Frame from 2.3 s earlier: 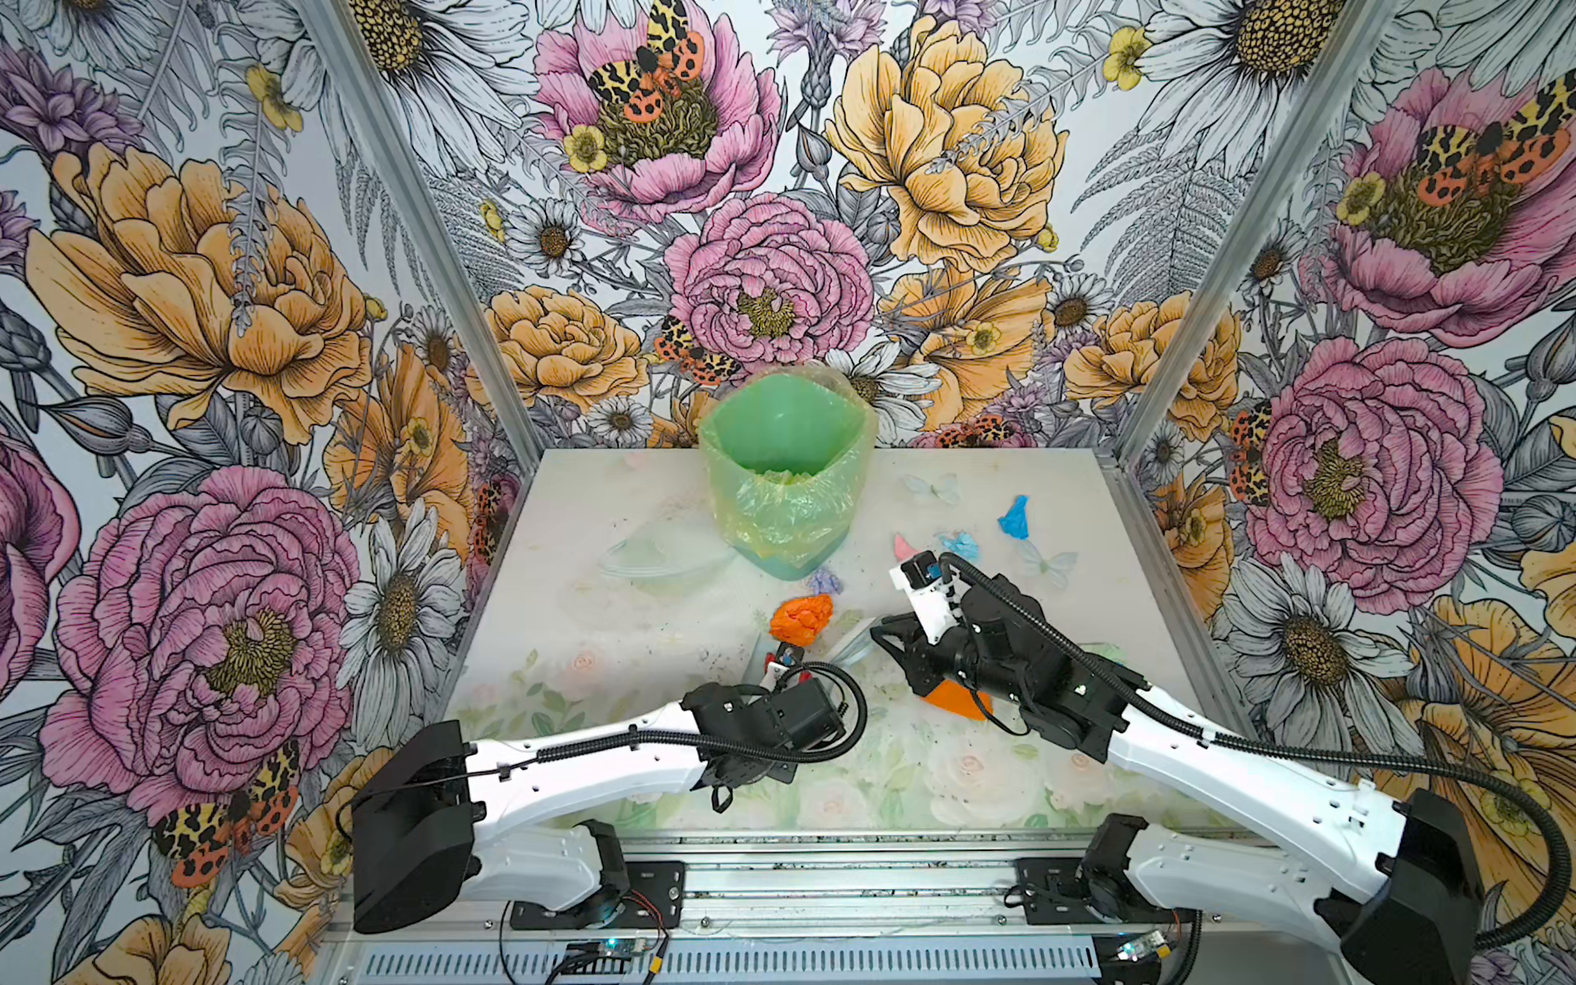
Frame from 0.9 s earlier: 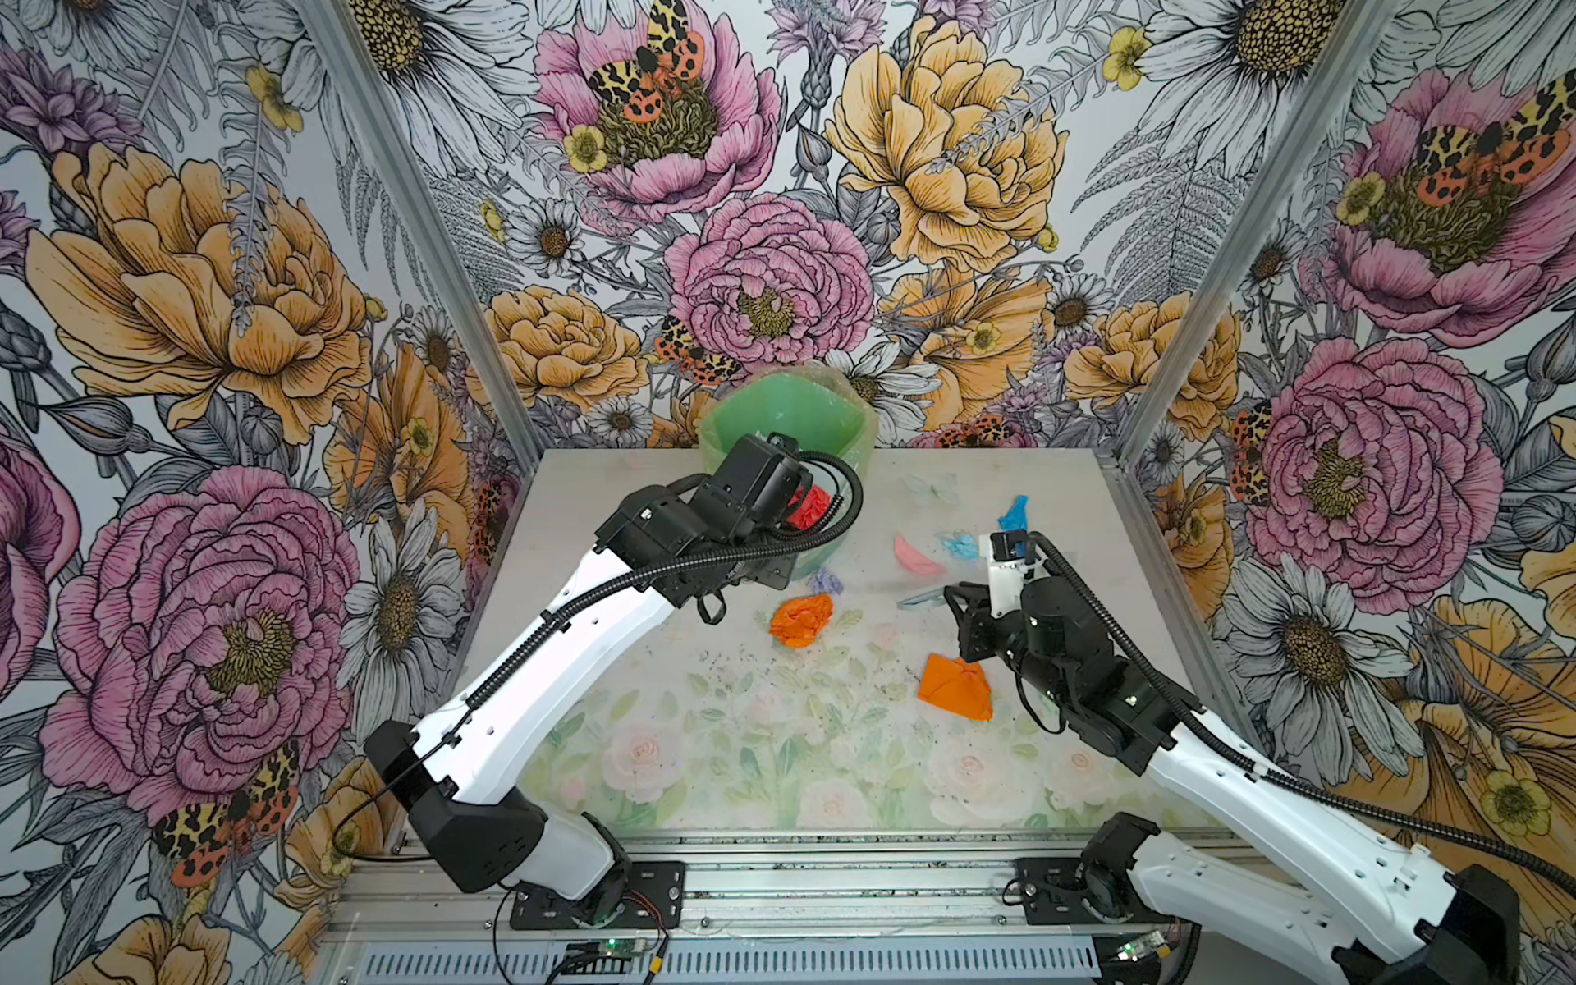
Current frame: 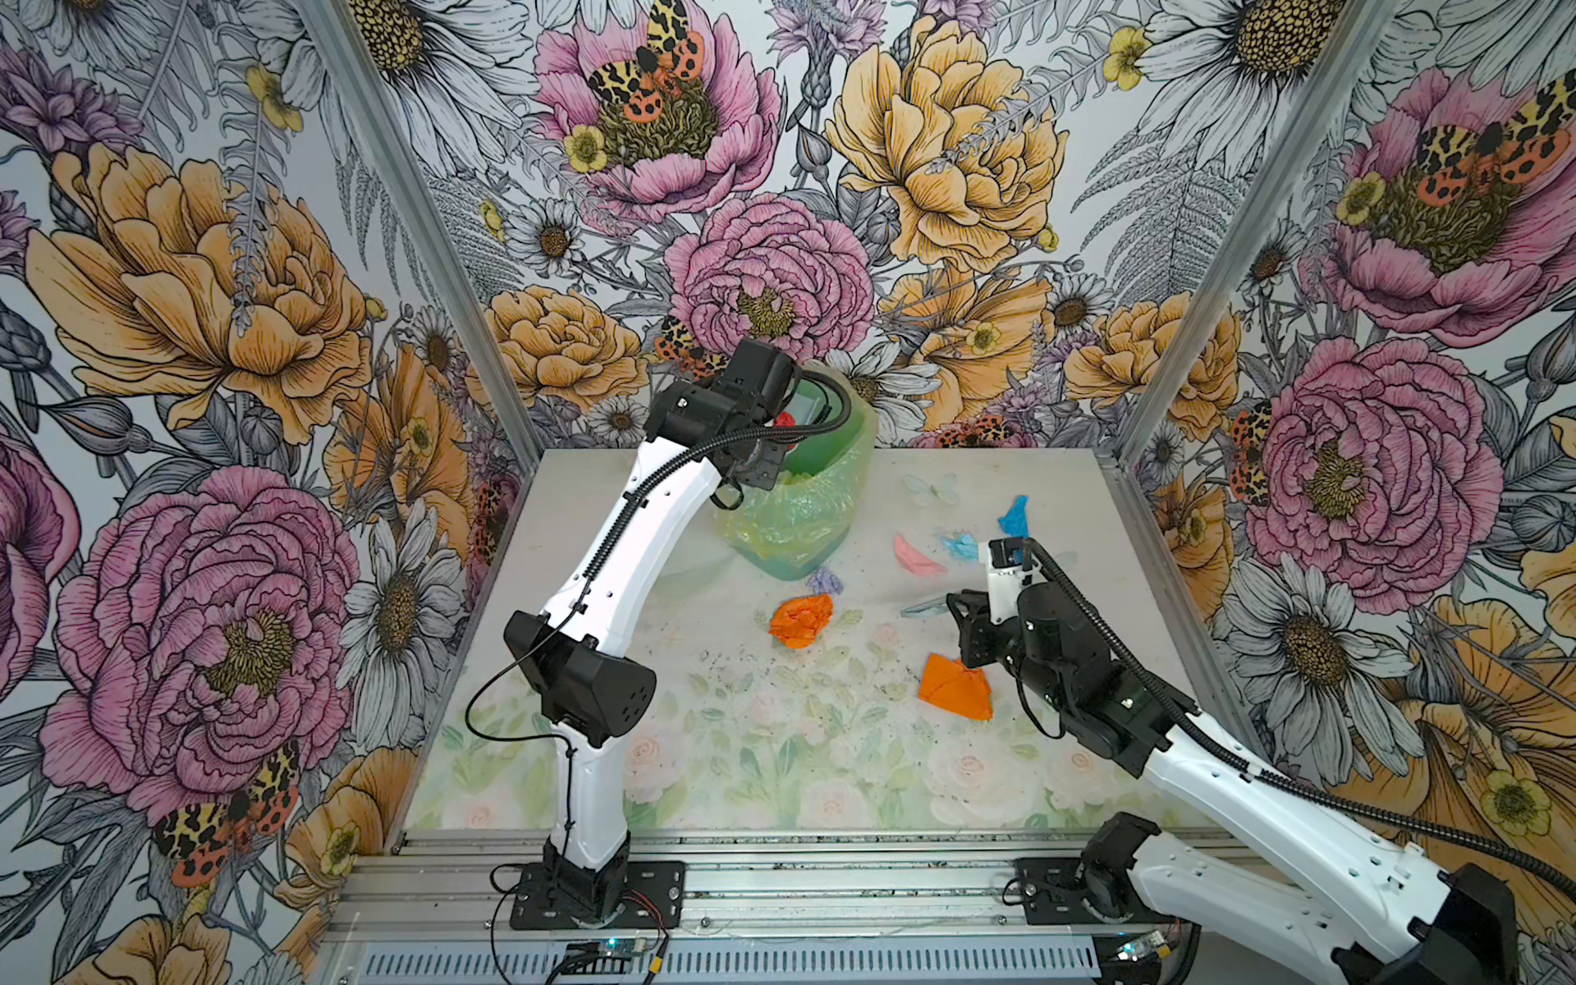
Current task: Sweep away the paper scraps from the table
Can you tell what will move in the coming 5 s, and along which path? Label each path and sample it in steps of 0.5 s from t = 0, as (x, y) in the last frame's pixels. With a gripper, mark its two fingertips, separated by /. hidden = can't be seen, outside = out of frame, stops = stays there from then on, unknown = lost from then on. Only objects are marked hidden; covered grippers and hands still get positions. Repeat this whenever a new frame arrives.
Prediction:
grey-green dustpan: (771, 419) (763, 389) (753, 377) (755, 377) (757, 377) (759, 375) (753, 365) (746, 348) (742, 328) (763, 444) (760, 567)
small hand brush: (938, 601) (938, 603) (943, 603) (943, 608) (943, 609) (943, 604) (943, 601) (939, 595) (933, 586) (909, 568) (870, 563)
red paper scrap: (783, 421) hidden (744, 372) (752, 369) (766, 368) (776, 367) (790, 427) hidden hidden hidden hidden
robot's left gripper: (737, 457)/(750, 462) (719, 427)/(731, 435) (725, 416)/(734, 425) (717, 399)/(725, 410) (723, 401)/(728, 413) (727, 396)/(731, 408) (717, 384)/(720, 397) (707, 378)/(711, 391) (698, 366)/(710, 378) (739, 504)/(751, 513) (717, 622)/(731, 628)
robot's right gripper: (952, 598)/(961, 596) (952, 598)/(961, 596) (959, 600)/(969, 598) (960, 599)/(970, 598) (957, 602)/(967, 600) (958, 599)/(968, 598) (958, 597)/(968, 596) (958, 598)/(968, 596) (948, 586)/(959, 584) (926, 565)/(936, 563) (881, 554)/(890, 550)

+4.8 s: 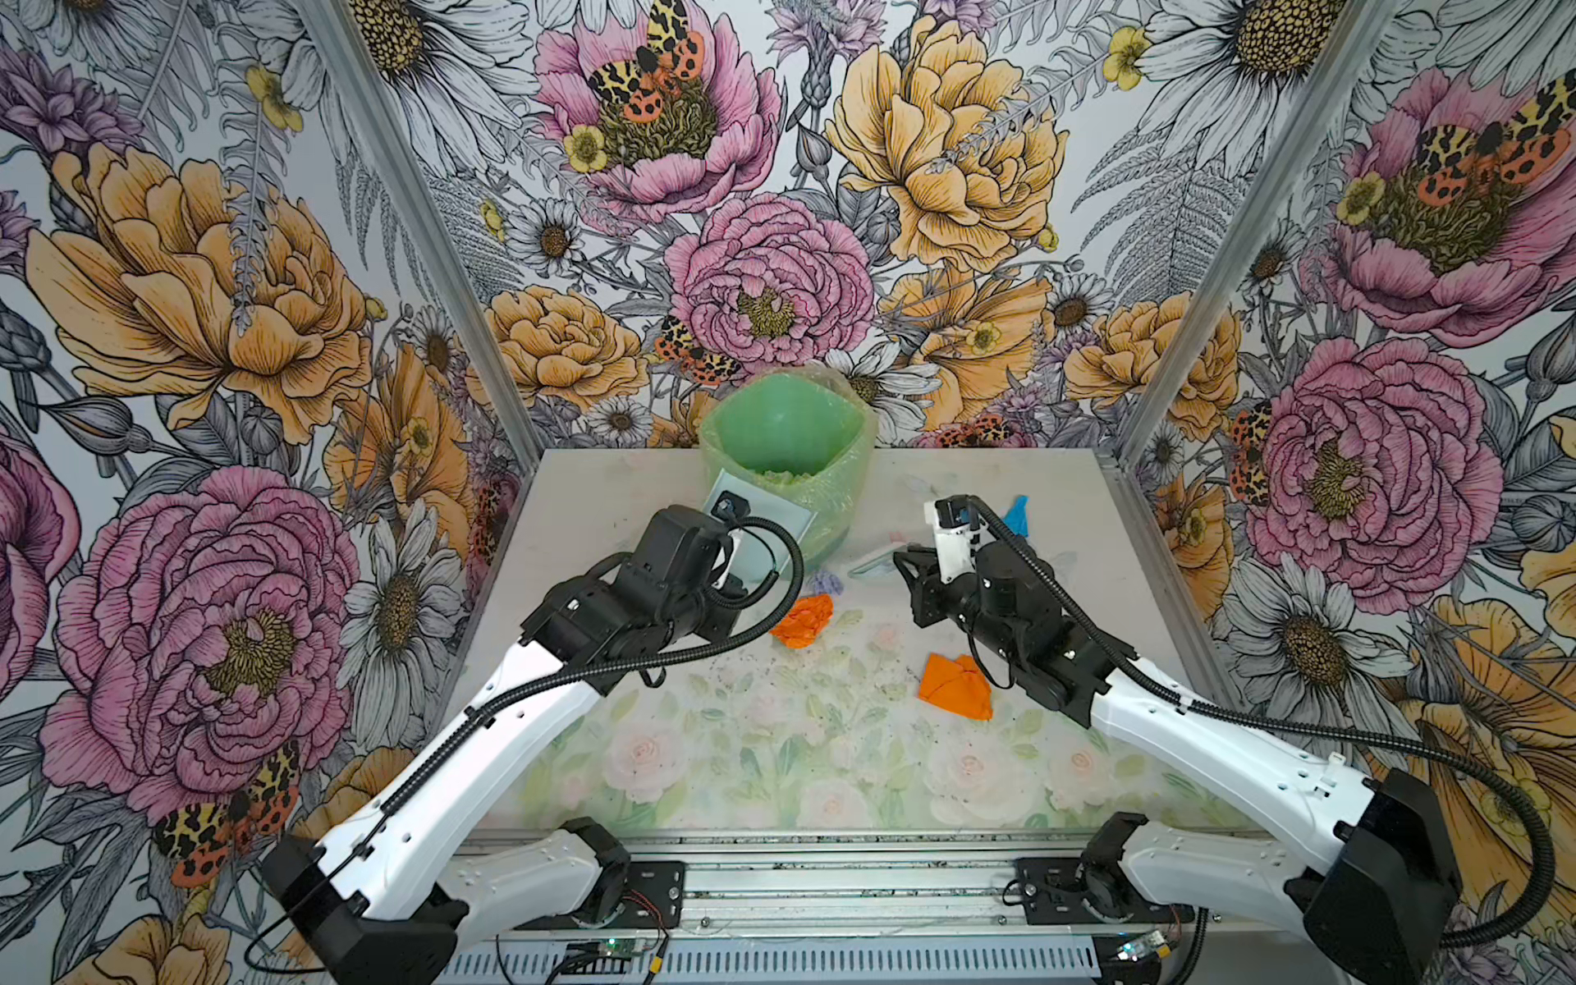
grey-green dustpan: (759, 534) (763, 616) (759, 645) (773, 665) (793, 682) stops
small hand brush: (884, 557) (850, 574) (840, 584) (835, 586) (827, 606) (835, 621) (835, 638) (835, 625) (823, 633) (845, 650) (852, 638)
crumpled orange paper scrap: (800, 621) (800, 621) (800, 621) (800, 621) (800, 621) (800, 621) (800, 638) (795, 640) (793, 640) (810, 687) (807, 687)
robot's left gripper: (718, 579)/(732, 586) (728, 662)/(741, 667) (736, 696)/(749, 699) (750, 718)/(763, 720) (760, 741)/(772, 744) (765, 741)/(778, 744) (763, 735)/(776, 738) (764, 735)/(777, 737) (761, 734)/(774, 737) (764, 729)/(776, 731) (770, 725)/(782, 727)
robot's right gripper: (898, 556)/(908, 553) (862, 569)/(871, 565) (852, 571)/(861, 568) (848, 572)/(857, 569) (838, 593)/(847, 590) (841, 609)/(850, 605) (835, 634)/(843, 628) (841, 617)/(850, 611) (826, 620)/(835, 615) (836, 651)/(844, 645) (842, 649)/(850, 643)

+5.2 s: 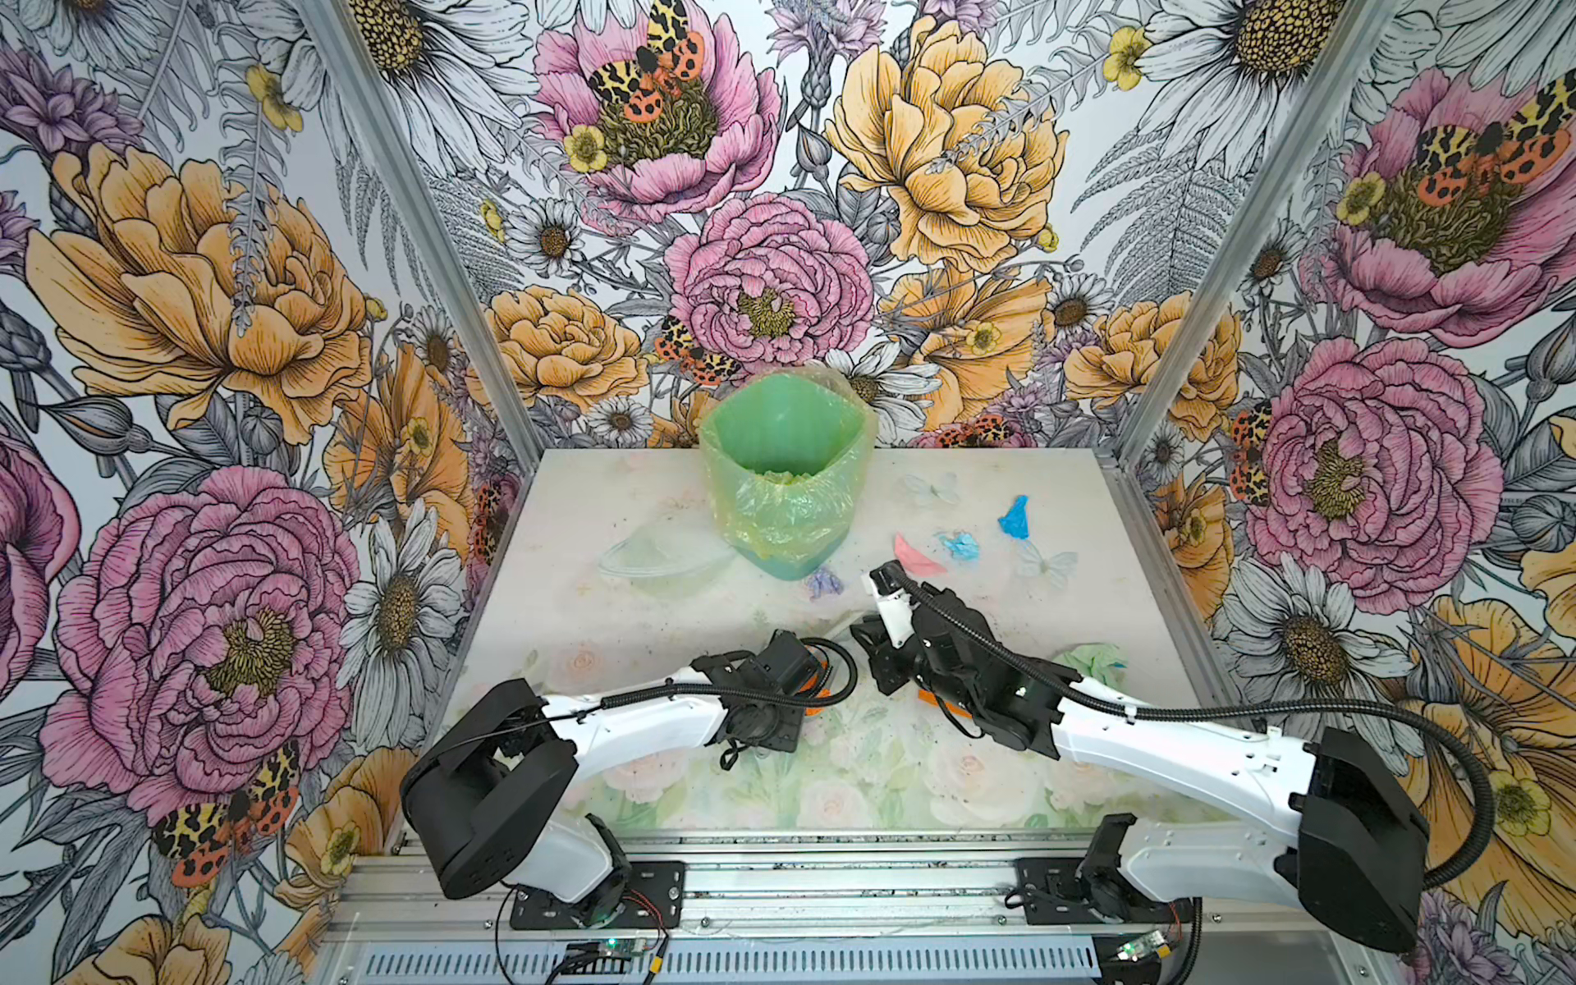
grey-green dustpan: (798, 680) (788, 619) (777, 559) (767, 482) (761, 409) (758, 379) (749, 377) (742, 379) (739, 368) (734, 357) (733, 354)
small hand brush: (855, 633) (882, 619) (910, 604) (923, 603) (928, 609) (934, 611) stops
crumpled orange paper scrap: (805, 687) (795, 618) (785, 550) (776, 473) (775, 412) (783, 399) hidden hidden (741, 372) (737, 362) (769, 394)
robot's left gripper: (772, 725)/(784, 728) (777, 673)/(791, 677) (760, 610)/(774, 614) (721, 527)/(736, 531) (723, 432)/(738, 437) (733, 416)/(744, 425) (710, 407)/(719, 418) (701, 411)/(707, 422) (700, 393)/(705, 405) (697, 379)/(700, 392) (690, 366)/(692, 379)
robot's right gripper: (856, 627)/(865, 622) (930, 587)/(940, 584) (935, 593)/(945, 590) (934, 597)/(944, 595) (940, 606)/(950, 603) (950, 609)/(960, 606) stops

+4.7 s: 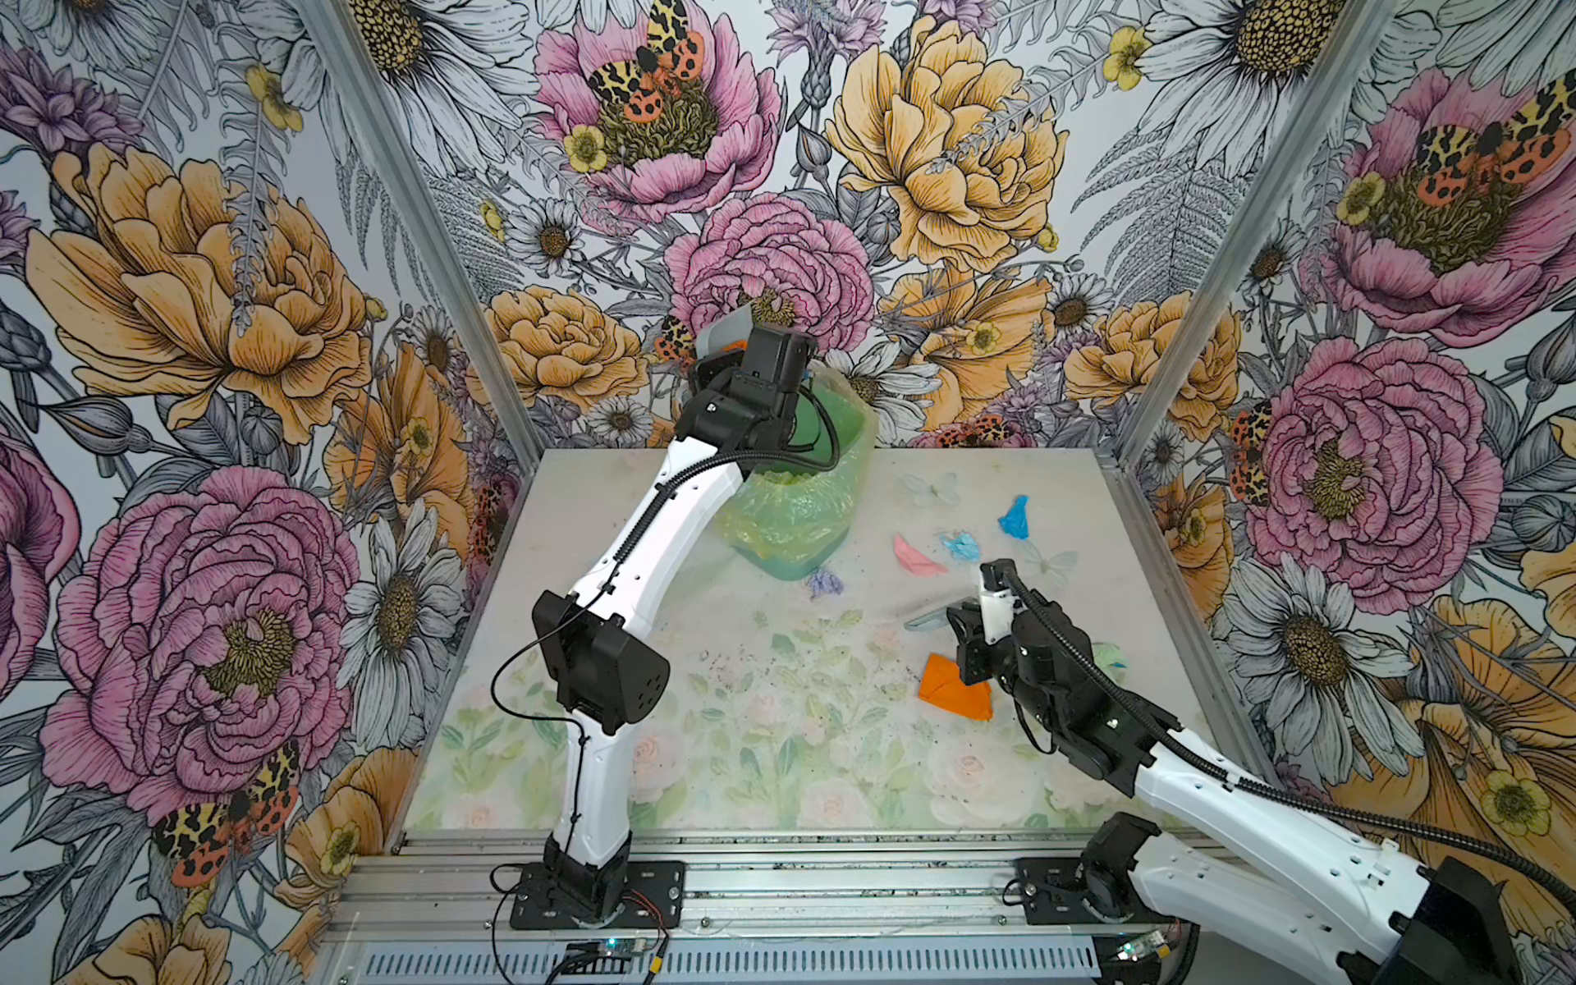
grey-green dustpan: (731, 352) (734, 355) (739, 355) (749, 325) (769, 439) (779, 544) (778, 609) (782, 628) (786, 634) (790, 639) (797, 642)
small hand brush: (938, 613) (943, 616) (943, 616) (914, 598) (883, 578) (859, 571) (866, 582) (884, 582) (878, 571) (884, 563) (909, 562)
crumpled orange paper scrap: (734, 357) (793, 419) hidden hidden hidden hidden hidden hidden hidden hidden hidden
purple paper scrap: (825, 584) (825, 584) (825, 584) (825, 584) (825, 584) (826, 584) (840, 582) (860, 574) (861, 563) (864, 555) (868, 552)
robot's left gripper: (691, 369)/(695, 382) (694, 363)/(695, 377) (700, 361)/(702, 374) (706, 358)/(714, 372) (723, 468)/(736, 480) (738, 593)/(751, 602) (735, 639)/(748, 647) (747, 649)/(759, 657) stops
robot's right gripper: (952, 612)/(961, 609) (956, 614)/(966, 611) (956, 614)/(966, 612) (922, 595)/(932, 591) (878, 564)/(887, 560) (857, 571)/(865, 568) (872, 579)/(881, 576) (923, 565)/(933, 563) (913, 563)/(923, 561) (878, 557)/(886, 554) (893, 565)/(901, 562)

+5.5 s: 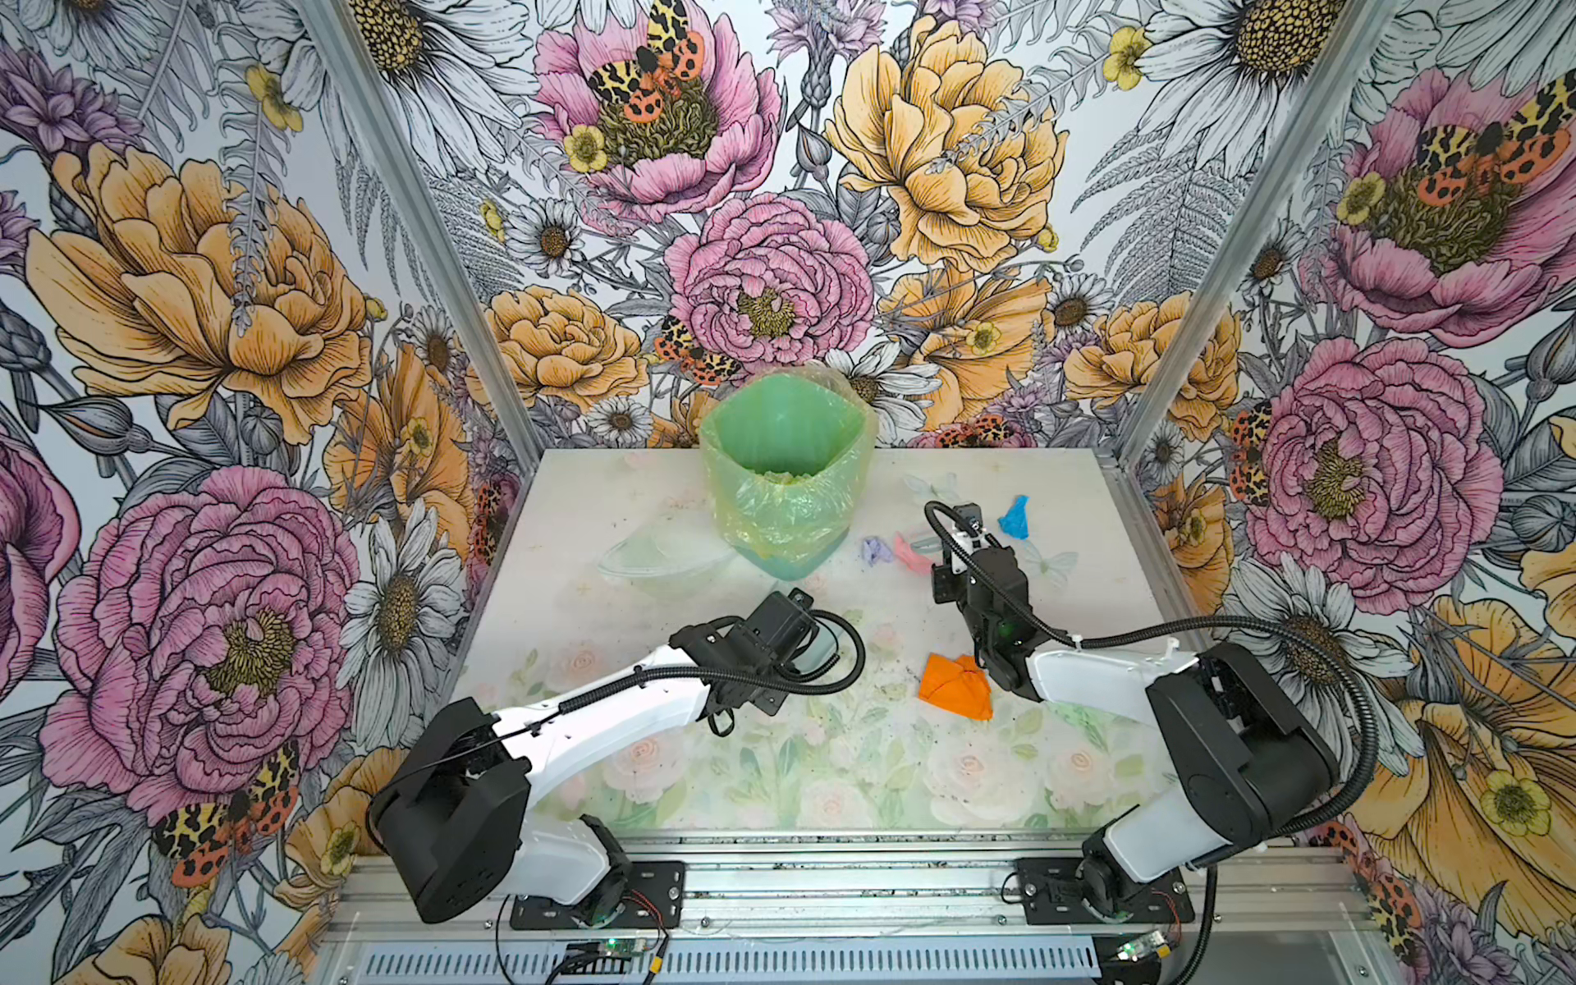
grey-green dustpan: (803, 645) (817, 650) (830, 646) (842, 641) (853, 637) (864, 631) stops
small hand brush: (933, 561) (896, 555) (892, 558) (920, 559) (949, 550) (969, 539) (958, 537) (946, 561) (926, 577) (921, 562) (926, 527)
purple paper scrap: (872, 549) (873, 549) (874, 549) (900, 549) stops
pink paper scrap: (914, 557) hidden hidden hidden hidden (941, 559) (941, 559) (931, 576) (904, 611) (894, 625) (894, 625)
robot's left gripper: (761, 666)/(772, 674) (773, 676)/(783, 684) (790, 675)/(801, 682) (804, 673)/(815, 681) (817, 667)/(828, 675) (824, 664)/(834, 671) (834, 666)/(844, 674) stops
robot's right gripper: (946, 540)/(955, 539) (898, 533)/(907, 531) (889, 546)/(898, 544) (924, 553)/(933, 551) (969, 525)/(979, 526) (995, 515)/(1003, 519) (980, 529)/(988, 533) (959, 551)/(968, 555) (917, 573)/(925, 577) (941, 537)/(949, 541) (929, 515)/(937, 518)

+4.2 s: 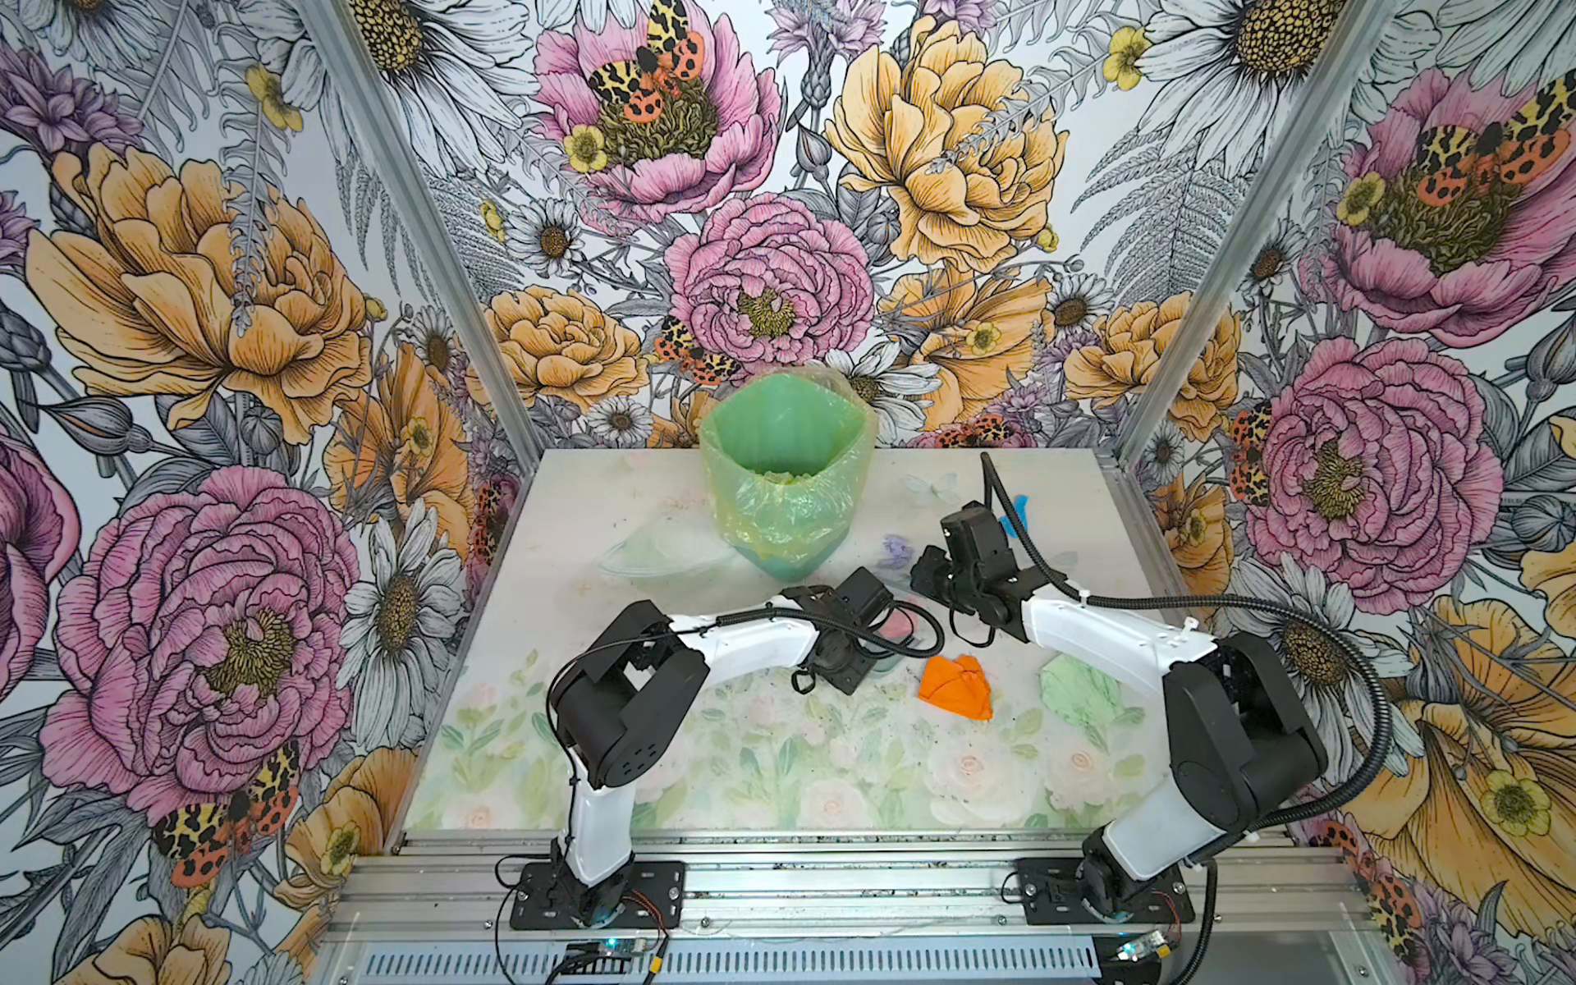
small hand brush: (918, 584) (923, 548) (925, 533) (921, 553) (916, 574) (910, 586) (928, 577) (943, 574) (924, 588) (923, 591) (960, 579)
purple paper scrap: (896, 549) (896, 549) (897, 553) (900, 570) (900, 595) (897, 616) stops
robot's right gripper: (918, 570)/(926, 574) (939, 508)/(947, 511) (930, 517)/(938, 519) (929, 541)/(938, 543) (920, 568)/(929, 569) (904, 583)/(913, 585) (929, 571)/(938, 574) (956, 563)/(965, 566) (930, 583)/(940, 584) (933, 582)/(943, 583) (974, 565)/(983, 567)

